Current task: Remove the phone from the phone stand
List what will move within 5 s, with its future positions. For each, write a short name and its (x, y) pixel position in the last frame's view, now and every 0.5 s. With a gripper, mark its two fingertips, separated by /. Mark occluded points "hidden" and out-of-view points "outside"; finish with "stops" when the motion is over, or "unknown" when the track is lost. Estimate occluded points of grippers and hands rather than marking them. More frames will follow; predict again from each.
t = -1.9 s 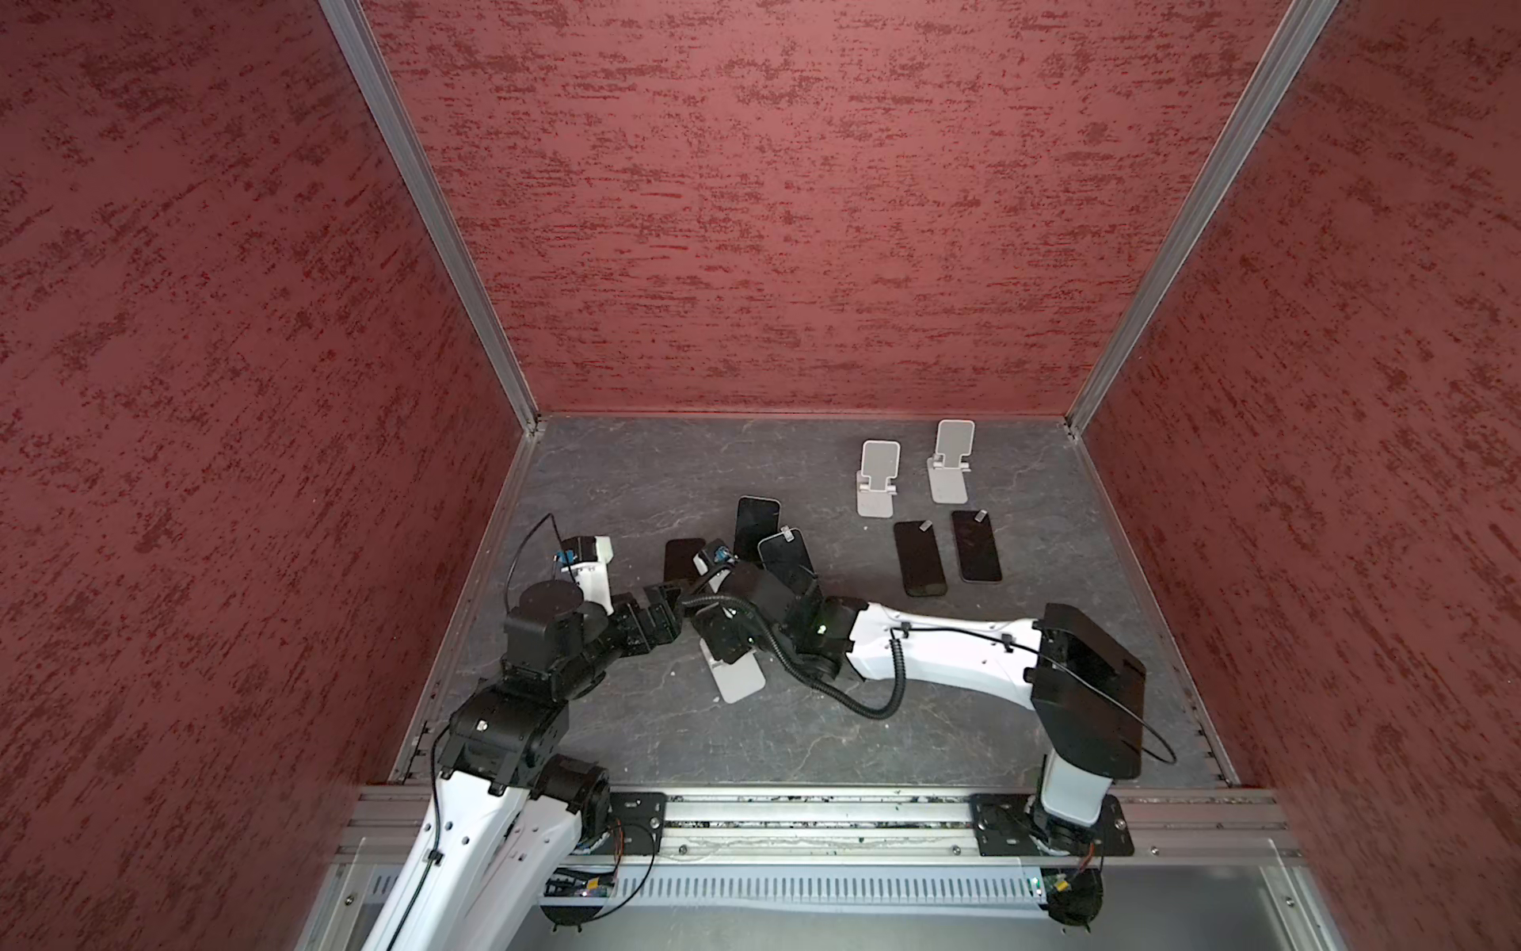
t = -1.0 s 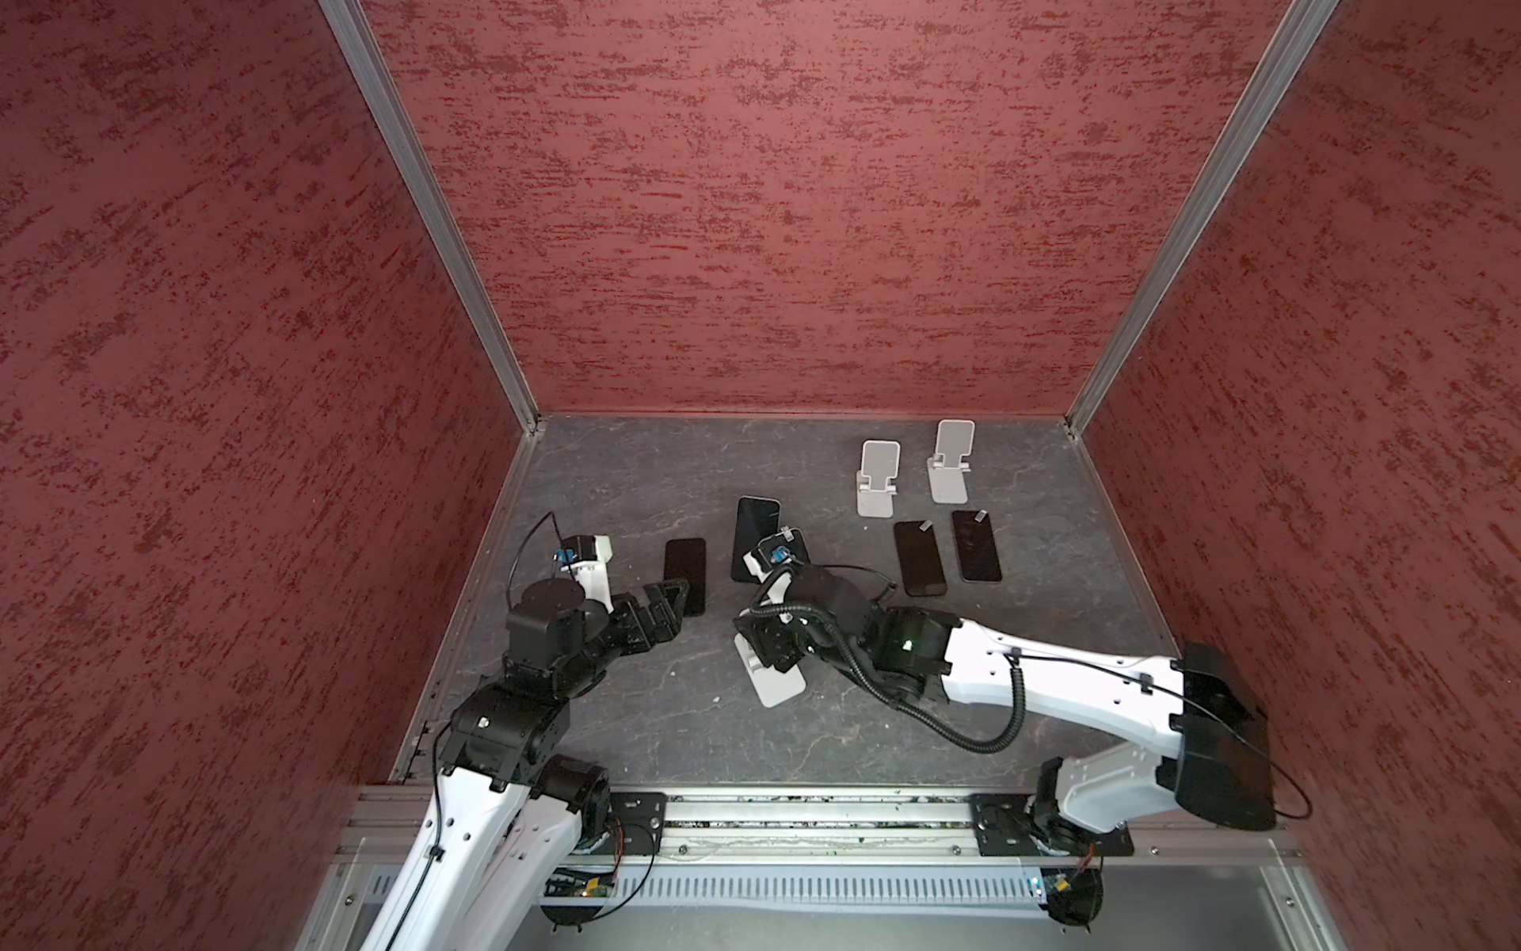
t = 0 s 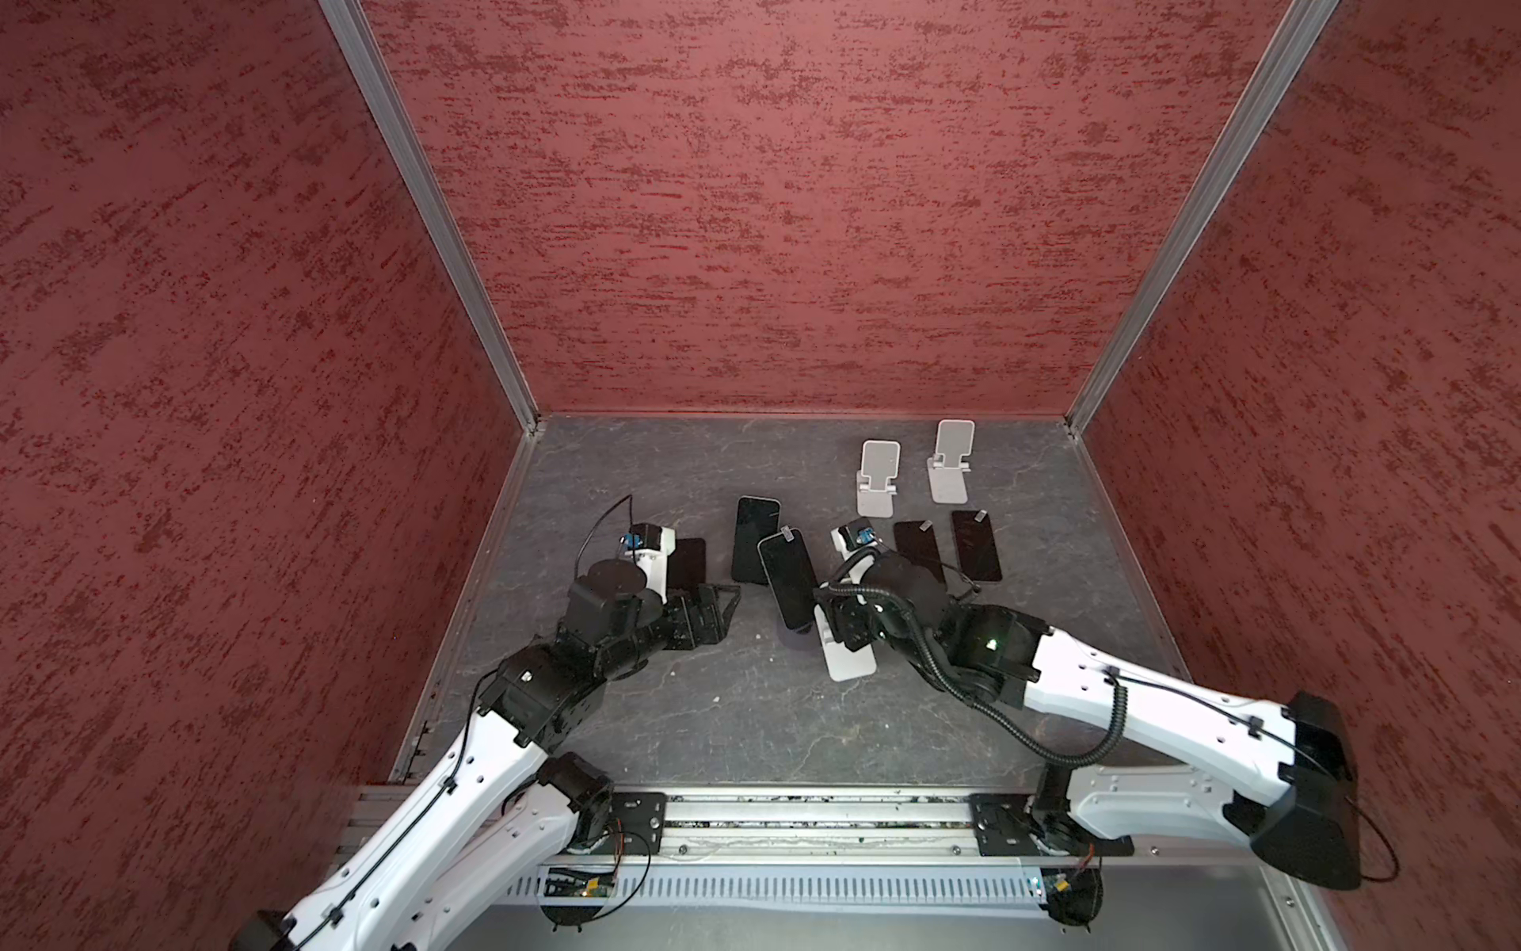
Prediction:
white phone stand: (841, 635) (848, 599) (847, 563) (835, 532) (826, 512) stops
robot's right gripper: (817, 593)/(854, 574) (850, 560)/(888, 548) (837, 532)/(871, 521) (819, 498)/(851, 488) (810, 480)/(841, 470) (807, 474)/(837, 465) (804, 473)/(837, 463) (801, 470)/(838, 459) (806, 452)/(845, 441) (816, 489)/(857, 474) (829, 519)/(871, 503)

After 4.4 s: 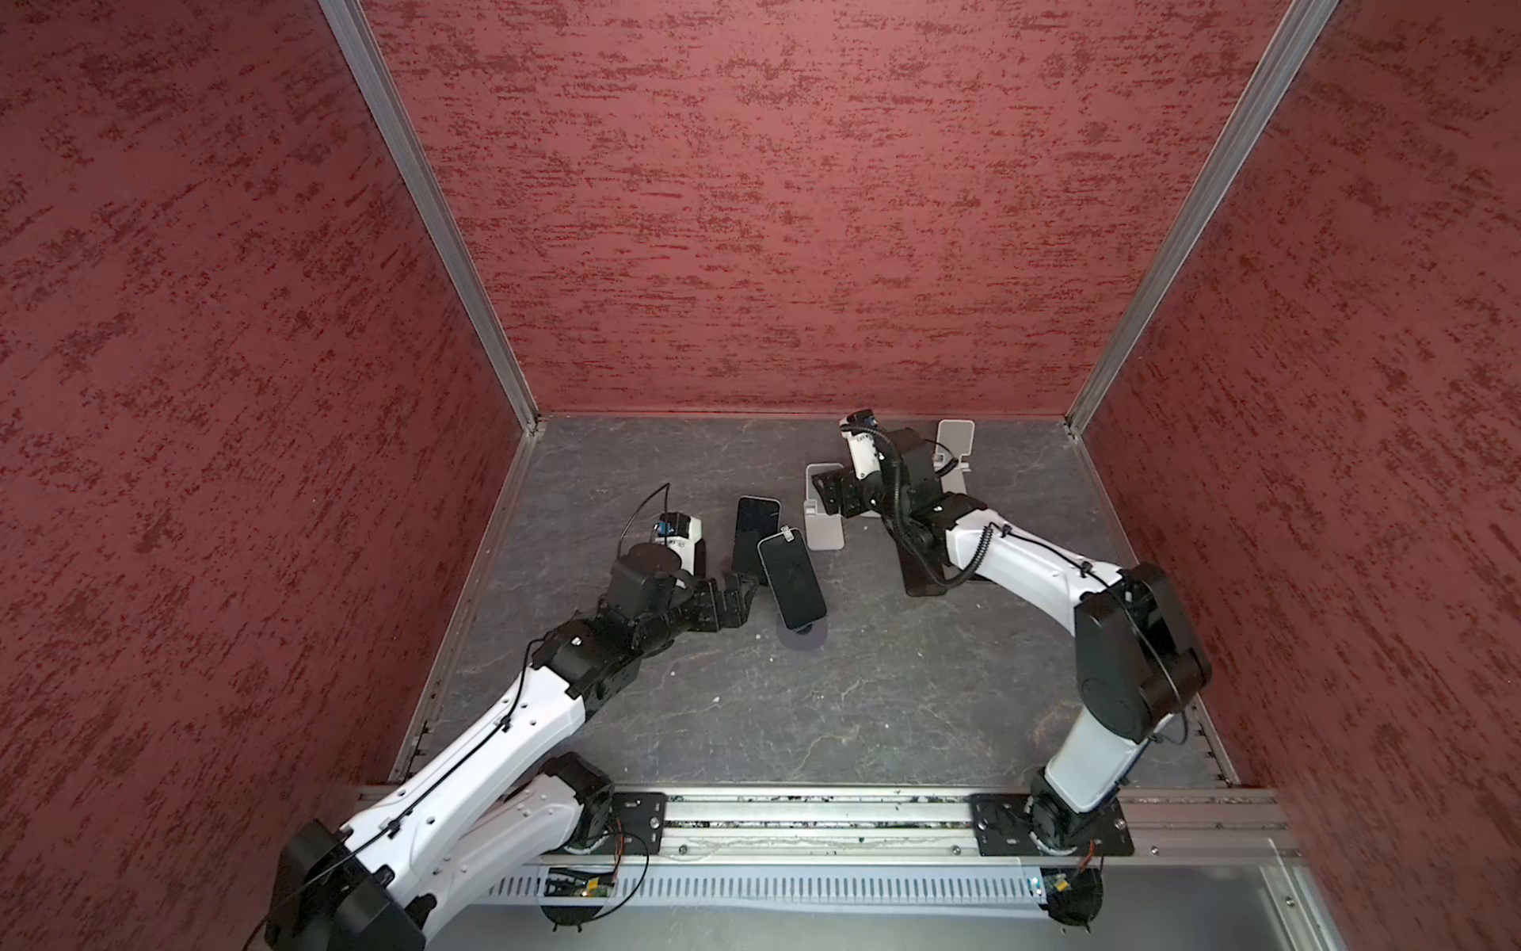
robot's left gripper: (703, 582)/(756, 582) (700, 582)/(754, 579) (698, 584)/(751, 578) (694, 591)/(747, 584) (689, 603)/(741, 596) stops
robot's right gripper: (814, 478)/(855, 464) (826, 514)/(869, 499) (831, 535)/(874, 517) (803, 570)/(846, 545) (784, 595)/(828, 567) (770, 600)/(818, 569) (769, 594)/(816, 565) (769, 592)/(814, 566) (772, 588)/(811, 568) stops

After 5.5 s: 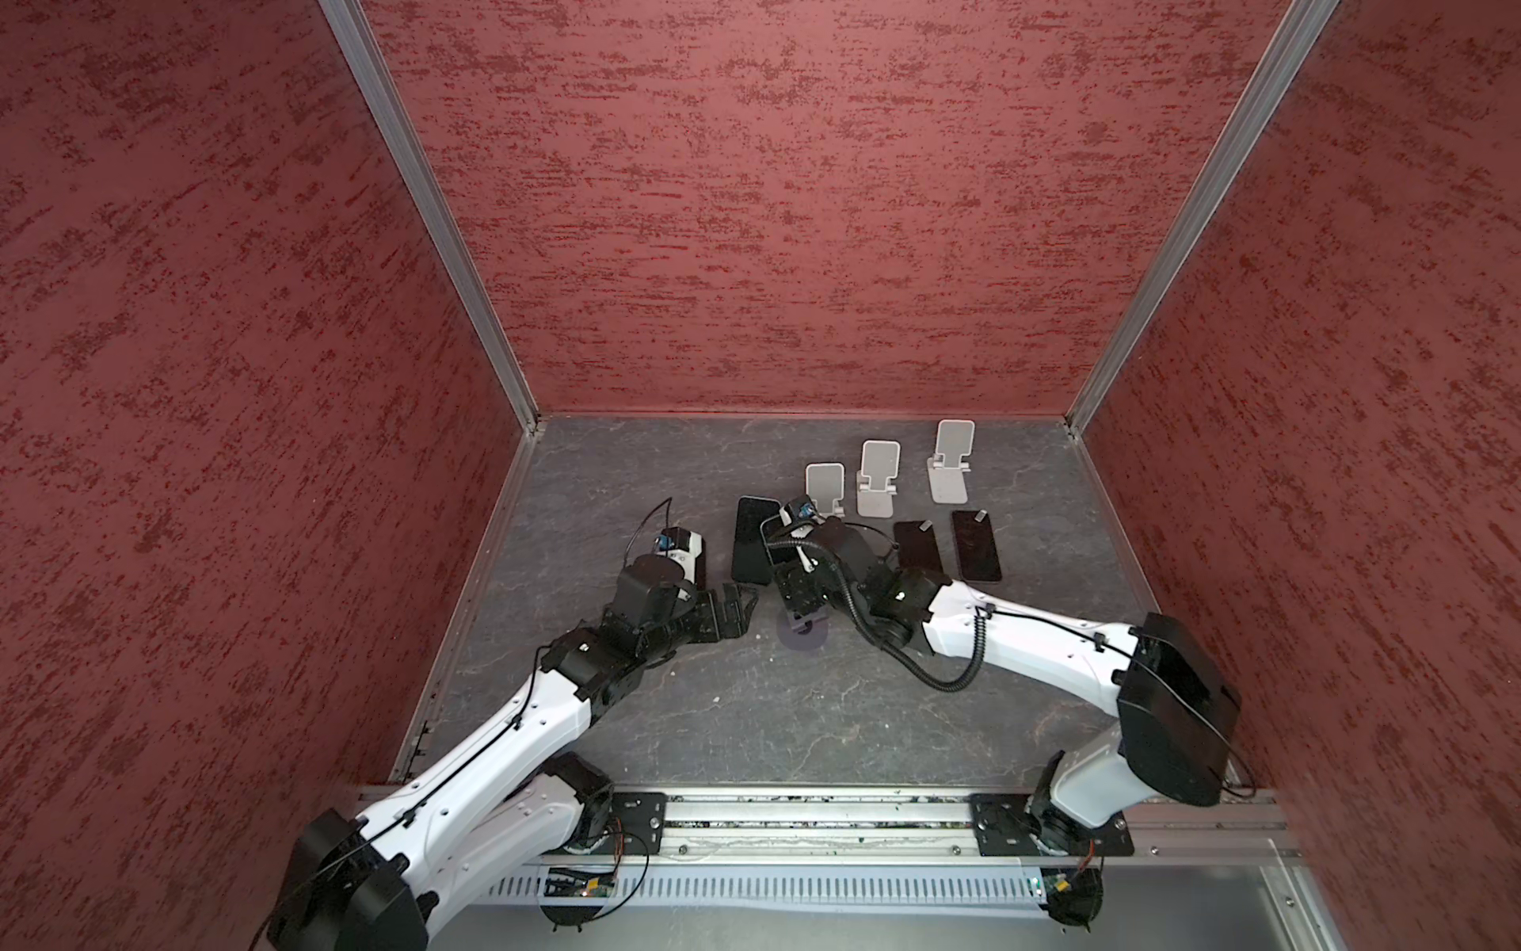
black phone: (794, 563) (813, 550) (837, 551) (857, 561) (868, 572) (869, 580) stops
robot's left gripper: (705, 599)/(756, 596) (726, 593)/(777, 593) (731, 585)/(783, 587) stops
robot's right gripper: (774, 569)/(813, 548) (793, 551)/(833, 533) (818, 549)/(859, 535) (839, 565)/(880, 554) (847, 570)/(887, 561) (846, 584)/(885, 577) (846, 591)/(884, 583) (847, 591)/(885, 584) (845, 590)/(884, 584) (854, 596)/(892, 591) (857, 591)/(895, 587)

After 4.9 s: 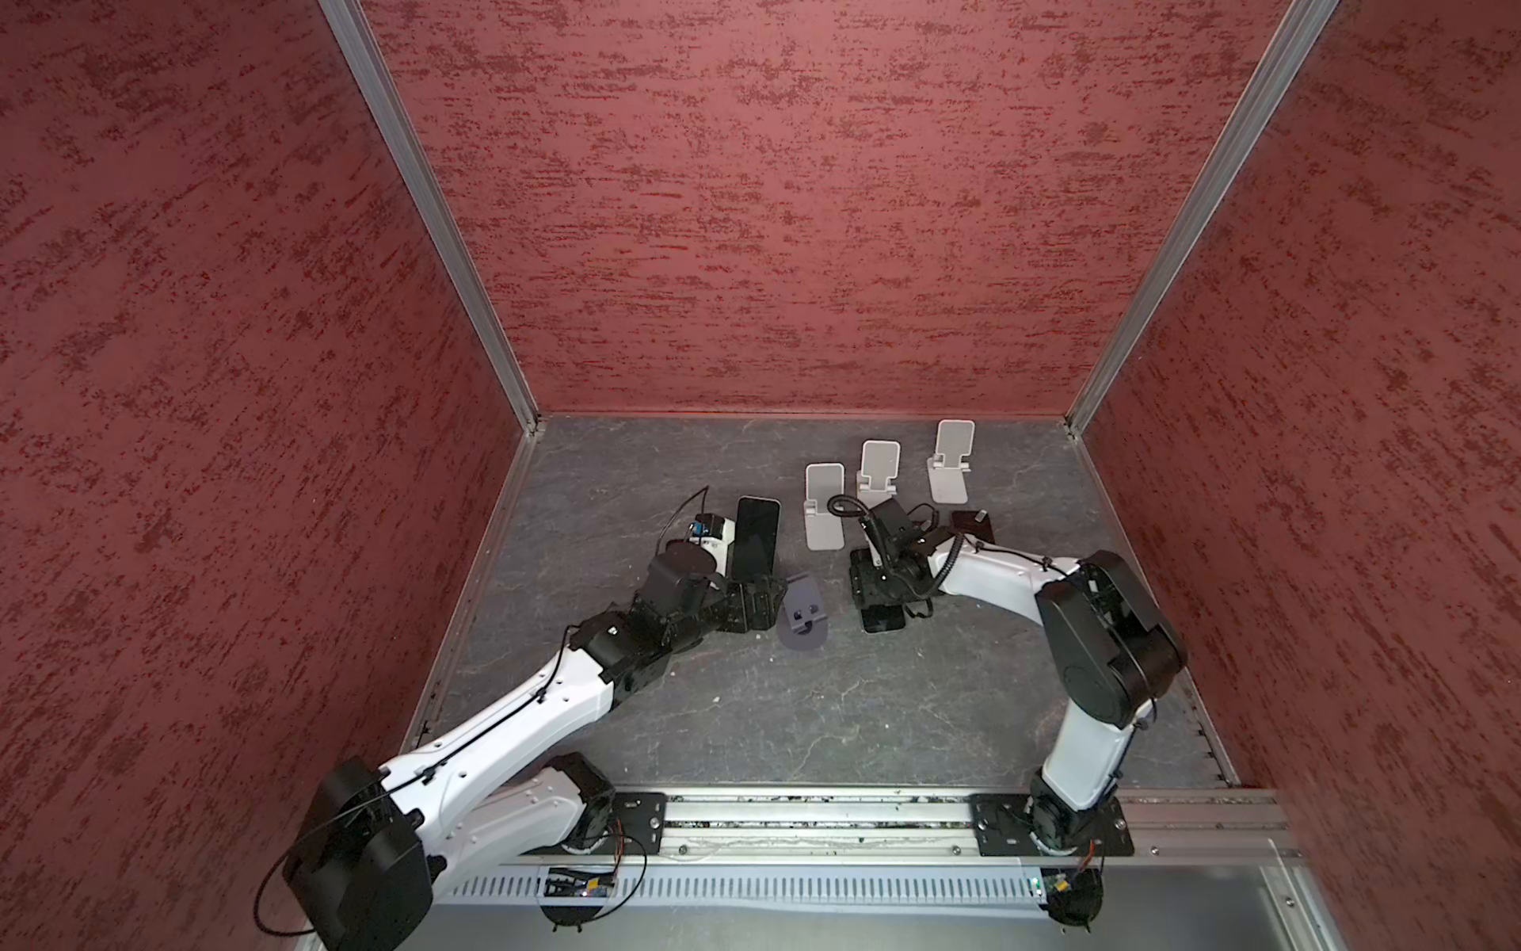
robot's left gripper: (732, 582)/(786, 586) (732, 582)/(785, 585) (728, 587)/(781, 590) (726, 588)/(778, 591) (723, 588)/(775, 590) (721, 591)/(774, 594) (727, 592)/(786, 600) (734, 582)/(796, 591) (737, 578)/(801, 587) (750, 583)/(815, 593) (757, 586)/(821, 587)
robot's right gripper: (857, 593)/(895, 588) (856, 587)/(894, 583) (859, 586)/(898, 582) (859, 584)/(900, 582) (853, 576)/(894, 573) (850, 572)/(891, 570) (845, 570)/(892, 568) (844, 553)/(897, 548) (848, 539)/(901, 534) (876, 535)/(933, 533) (893, 546)/(950, 546)

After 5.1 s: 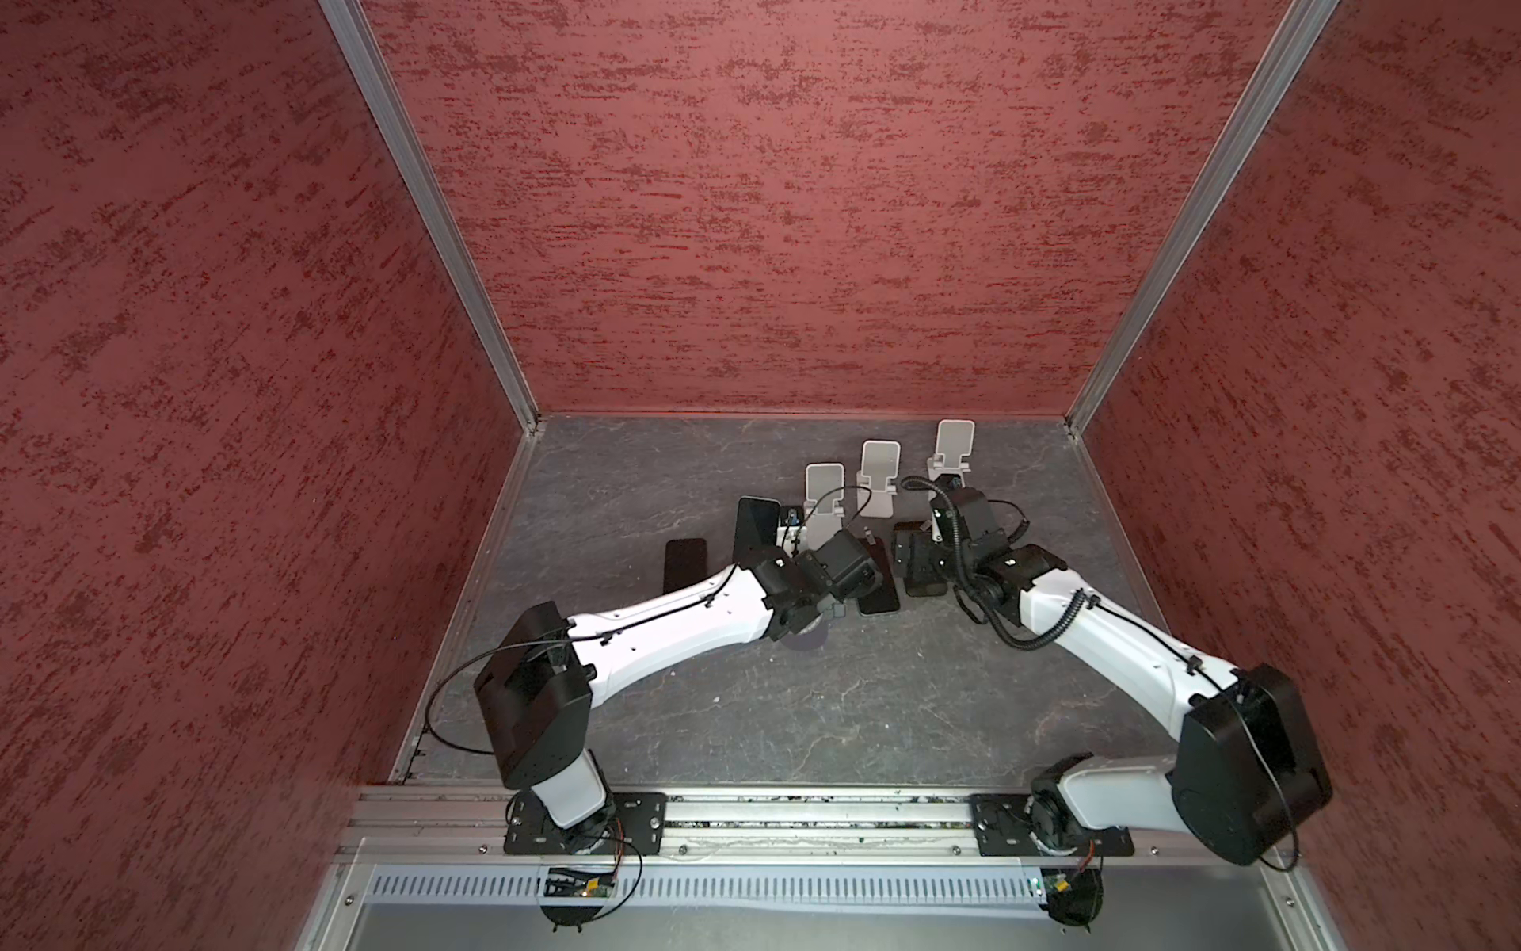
purple-grey phone stand: (803, 611) (803, 611) (803, 611) (803, 611) (803, 611) (803, 611) (797, 615) (774, 627) (744, 644) (703, 656) (663, 637)
robot's left gripper: (760, 587)/(823, 586) (767, 589)/(828, 579) (772, 593)/(829, 578) (778, 593)/(828, 577) (782, 596)/(825, 583) (788, 595)/(822, 585) (785, 597)/(817, 586) (754, 608)/(787, 597) (718, 619)/(750, 605) (674, 633)/(706, 614) (632, 621)/(662, 598)

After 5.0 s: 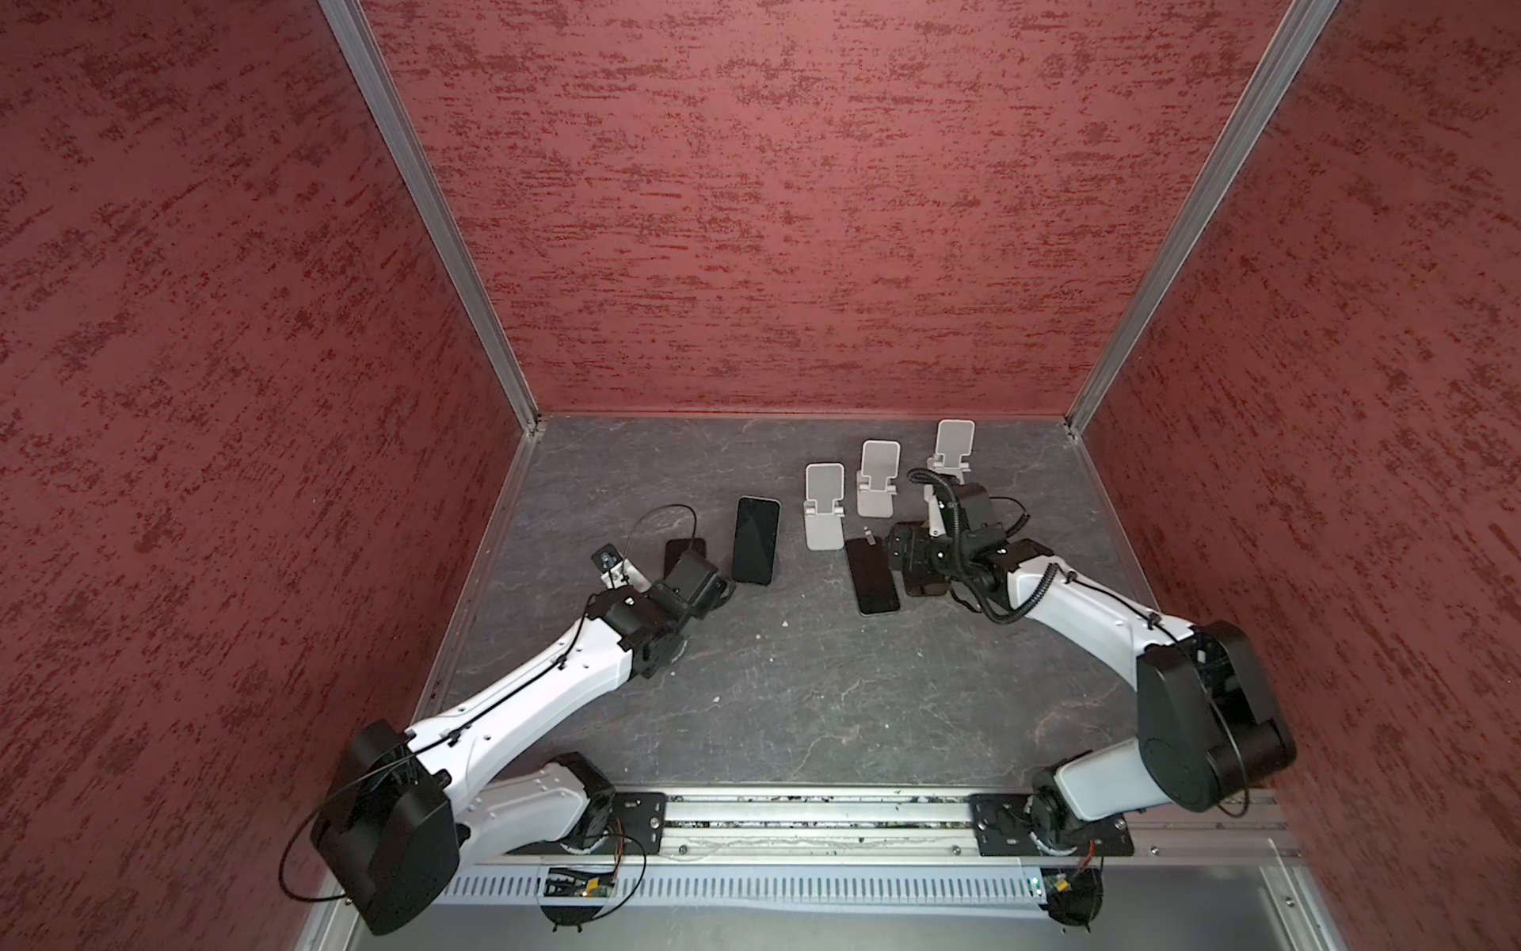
purple-grey phone stand: (663, 637) (633, 592) (621, 559) (618, 542) (624, 541) (625, 542) hidden hidden (625, 542) stops
robot's left gripper: (632, 621)/(662, 598) (614, 589)/(643, 567) (597, 551)/(624, 529) (597, 537)/(622, 516) (601, 537)/(626, 515) (599, 538)/(629, 513) (583, 532)/(629, 496) (614, 545)/(667, 515) (677, 587)/(731, 572) (694, 597)/(744, 587) (672, 604)/(719, 591)
robot's right gripper: (885, 543)/(937, 548) (883, 539)/(935, 543) (884, 524)/(936, 529) (882, 525)/(933, 530) (879, 518)/(930, 524) (879, 519)/(930, 525) (877, 520)/(927, 525) (863, 517)/(914, 521) (836, 515)/(887, 516) (801, 521)/(852, 520) (766, 527)/(818, 526)

